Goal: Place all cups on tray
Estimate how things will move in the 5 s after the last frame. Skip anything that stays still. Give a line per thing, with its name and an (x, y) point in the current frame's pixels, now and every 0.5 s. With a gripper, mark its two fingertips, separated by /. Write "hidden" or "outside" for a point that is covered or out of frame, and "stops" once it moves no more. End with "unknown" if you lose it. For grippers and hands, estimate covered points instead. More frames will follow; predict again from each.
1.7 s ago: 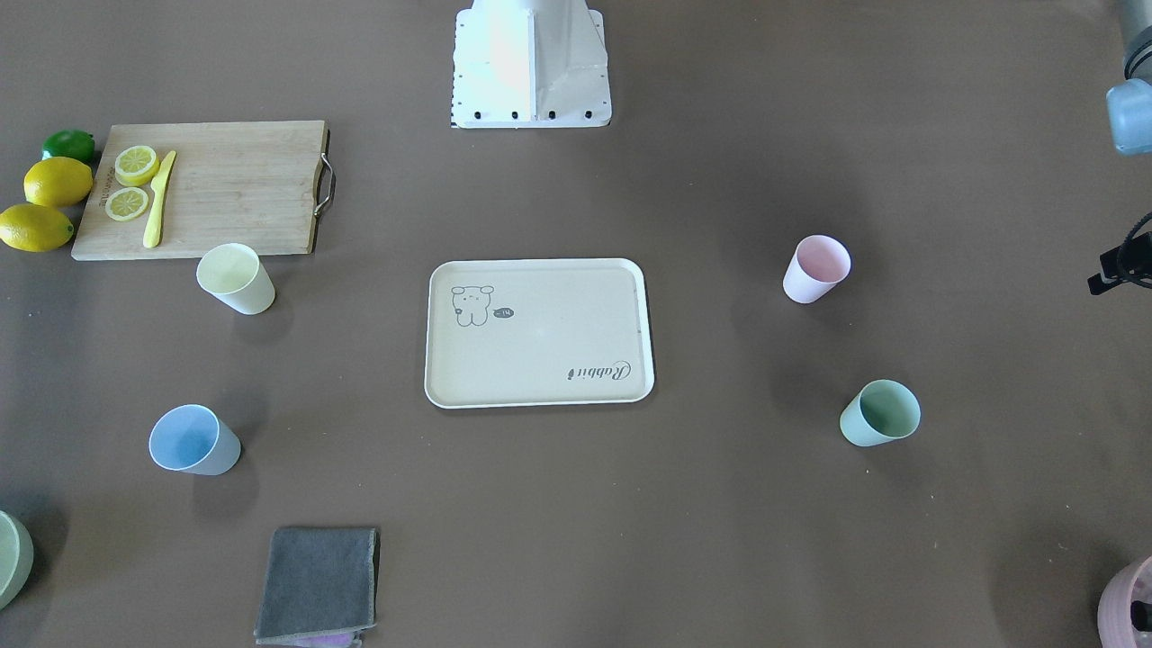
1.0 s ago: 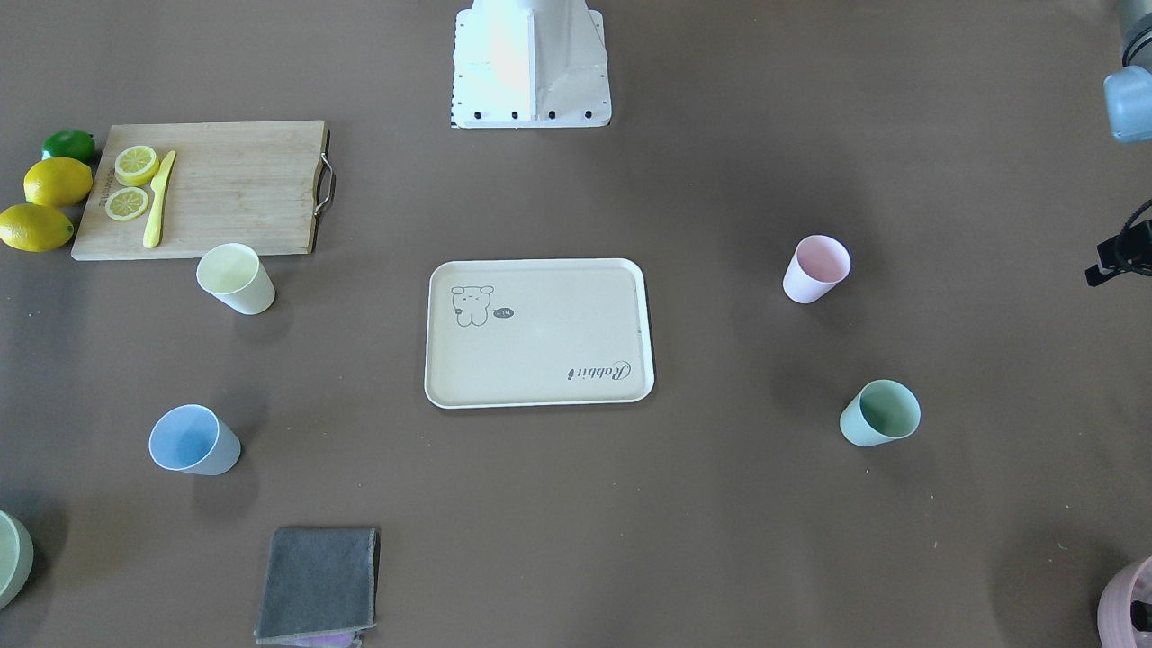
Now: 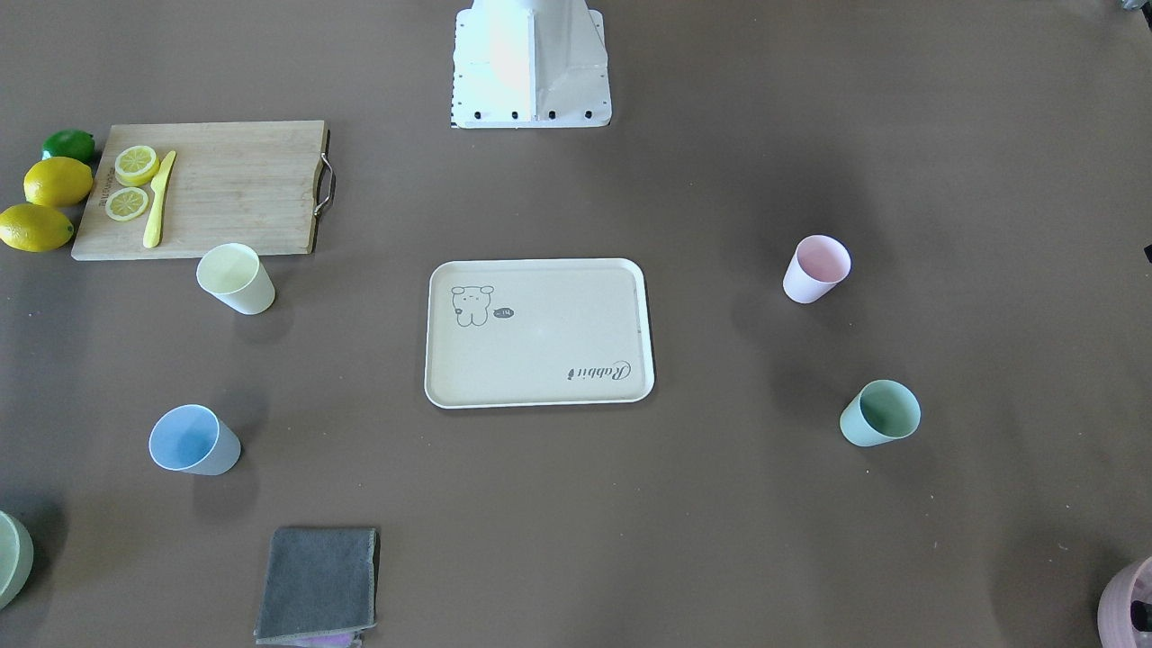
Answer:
pale yellow cup: (236, 279) (236, 279) (236, 279) (236, 279) (236, 279) (236, 279) (236, 279) (248, 281) (275, 287) (307, 291) (364, 284)
pink cup: (815, 268) (815, 268) (815, 268) (815, 268) (815, 268) (815, 268) (815, 268) (815, 268) (815, 268) (812, 268) (787, 270)
robot's left gripper: outside/(1150, 257) outside outside outside outside/(1119, 270) (1066, 288)/(1003, 284) (1015, 300)/(950, 298) (998, 299)/(934, 298) (927, 280)/(866, 278) (882, 273)/(827, 269) (860, 266)/(828, 264)
robot's right gripper: outside outside outside outside (72, 325)/outside (182, 282)/(113, 298) (222, 279)/(159, 293) (231, 280)/(178, 291) (231, 286)/(221, 288) (283, 298)/(281, 299) (350, 291)/(348, 291)

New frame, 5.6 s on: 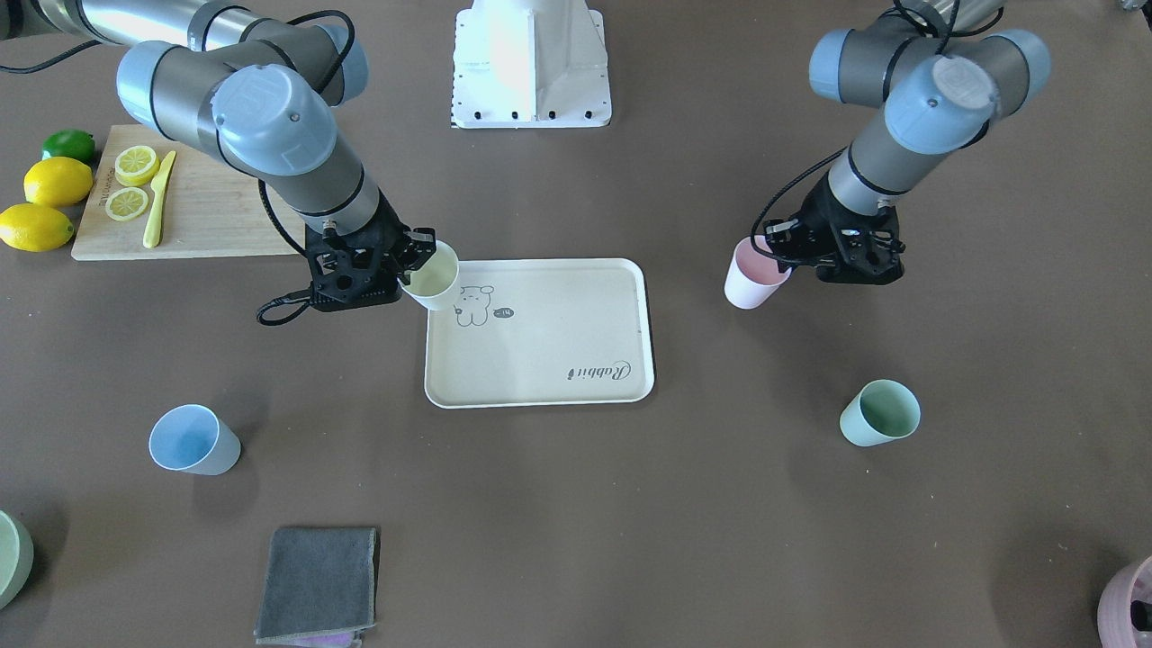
pink cup: (758, 272) (674, 275) (614, 278) stops
blue cup: (194, 441) (194, 441) (194, 441) (194, 441) (194, 441) (194, 441) (264, 421) (345, 399) (409, 375) (459, 351) (470, 347)
green cup: (880, 412) (880, 412) (880, 412) (880, 412) (880, 412) (880, 412) (880, 412) (880, 412) (820, 399) (715, 376) (637, 346)
robot's left gripper: (785, 267)/(783, 267) (665, 272)/(664, 272) (644, 272)/(631, 273) (768, 294)/(706, 293) (962, 357)/(887, 354) (1001, 389)/(926, 389) (988, 406)/(920, 407) (940, 403)/(885, 401) (865, 405)/(864, 405) (740, 373)/(739, 373) (648, 337)/(645, 337)
robot's right gripper: (406, 279)/(404, 280) (426, 296)/(424, 296) (426, 302)/(403, 306) (274, 360)/(203, 375) (162, 429)/(87, 441) (190, 430)/(120, 437) (192, 431)/(182, 432) (305, 411)/(303, 411) (400, 367)/(398, 367) (442, 348)/(427, 350) (450, 343)/(392, 352)

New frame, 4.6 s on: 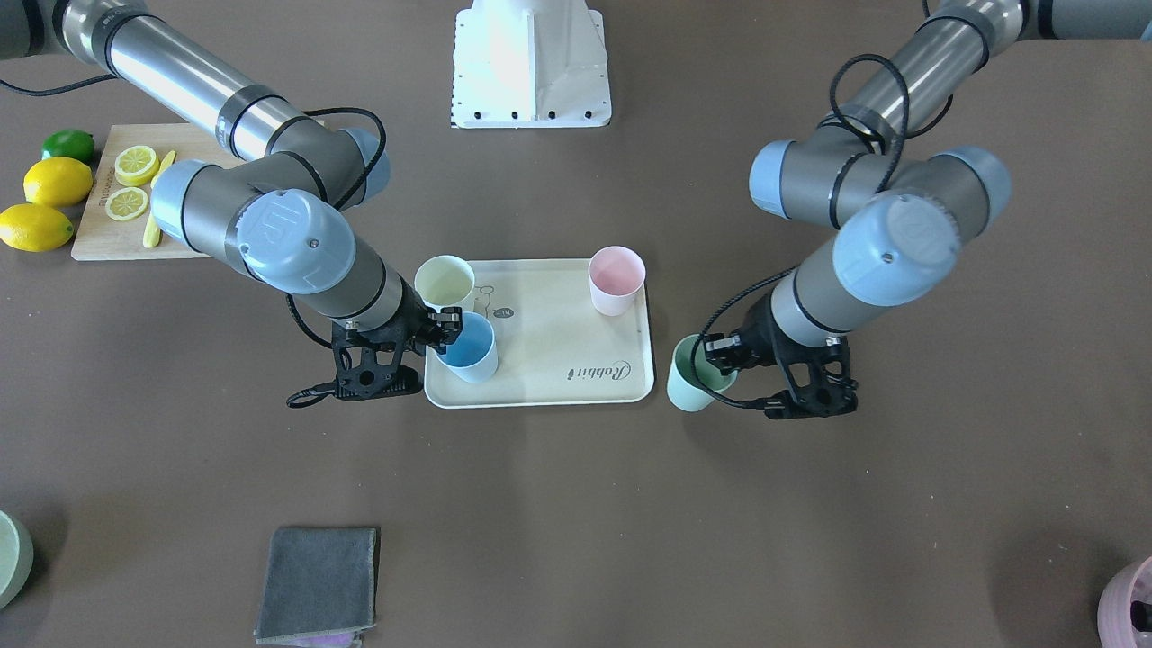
green cup: (700, 373) (626, 341) (616, 337) stops
robot's left gripper: (721, 367)/(719, 367) (644, 334)/(641, 334) (695, 337)/(650, 339) (888, 331)/(818, 326) (1096, 318)/(1018, 307) outside/(1105, 267) outside/(1117, 257) stops
robot's right gripper: (445, 347)/(425, 350) (447, 343)/(382, 353) (349, 352)/(279, 364) (192, 371)/(119, 389) (57, 369)/outside outside outside stops

